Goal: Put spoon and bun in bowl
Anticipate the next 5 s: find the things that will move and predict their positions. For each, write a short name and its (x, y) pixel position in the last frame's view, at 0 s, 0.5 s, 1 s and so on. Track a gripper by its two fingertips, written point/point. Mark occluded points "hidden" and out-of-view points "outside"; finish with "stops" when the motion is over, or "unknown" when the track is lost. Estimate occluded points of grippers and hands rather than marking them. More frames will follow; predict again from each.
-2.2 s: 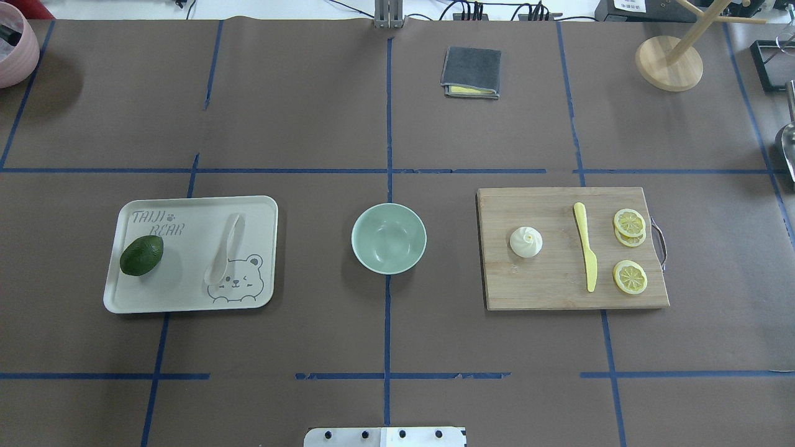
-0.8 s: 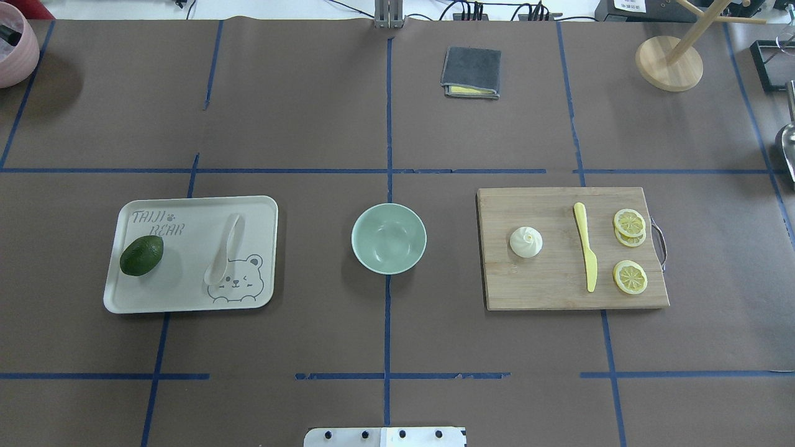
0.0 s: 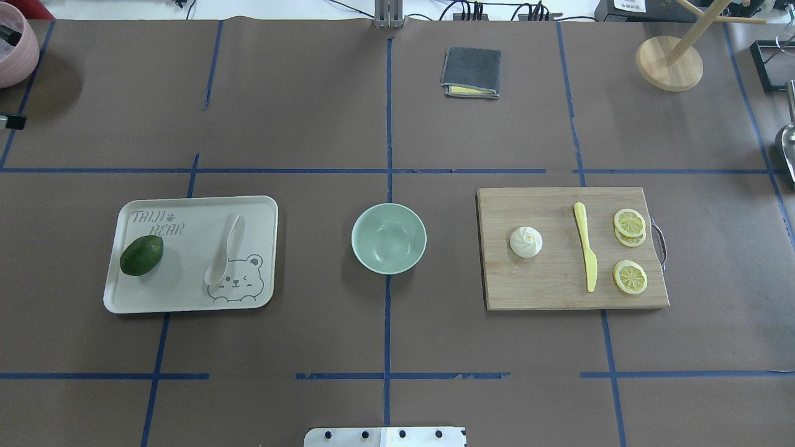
white ceramic spoon: (225, 251) (225, 251) (225, 251) (225, 251) (225, 251) (225, 250) (225, 248) (243, 241) (288, 227) (343, 229) (379, 233)
robot's left gripper: outside/(27, 124) (74, 146)/(115, 162) (152, 191)/(195, 202) (207, 224)/(249, 231) (215, 232)/(252, 237) (217, 236)/(250, 240) (229, 236)/(236, 237) (232, 230)/(239, 231) (272, 205)/(280, 203) (346, 206)/(354, 203) (356, 217)/(372, 210)

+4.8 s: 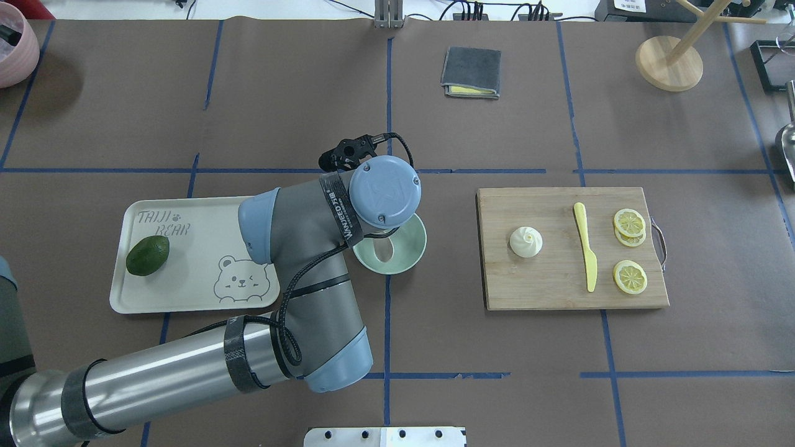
white steamed bun: (525, 242) (525, 242) (525, 242) (525, 242) (525, 242) (525, 242) (525, 242) (525, 242) (525, 242) (512, 239) (471, 227)
robot's left gripper: (362, 217)/(370, 213) (331, 217)/(372, 208) (261, 162)/(314, 177) (95, 76)/(143, 105) outside outside outside outside outside stops
robot's right gripper: outside outside outside (752, 126)/(794, 117) (671, 138)/(711, 122) (593, 174)/(636, 163) (528, 227)/(574, 216) (516, 253)/(558, 241) (511, 249)/(543, 240) (512, 241)/(519, 239) (439, 226)/(447, 225)

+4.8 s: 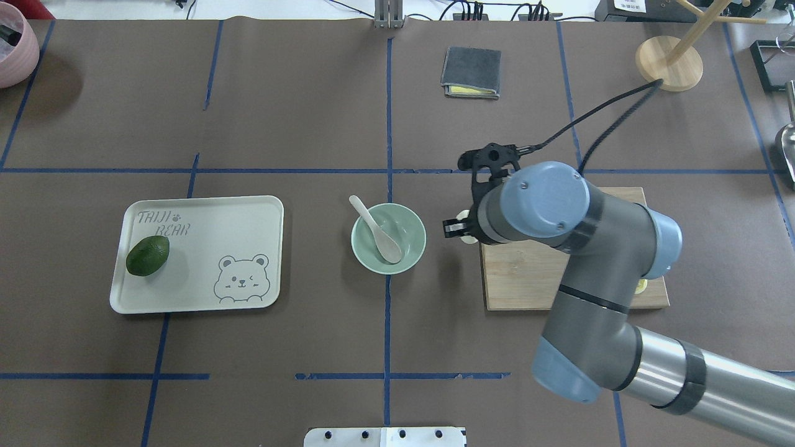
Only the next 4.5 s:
white steamed bun: (471, 227) hidden (390, 251) stops
robot's right gripper: (468, 230)/(475, 228) (404, 233)/(414, 232) (377, 238)/(426, 235) (423, 203)/(473, 195) (544, 155)/(589, 136) (744, 148)/(784, 123) outside outside stops

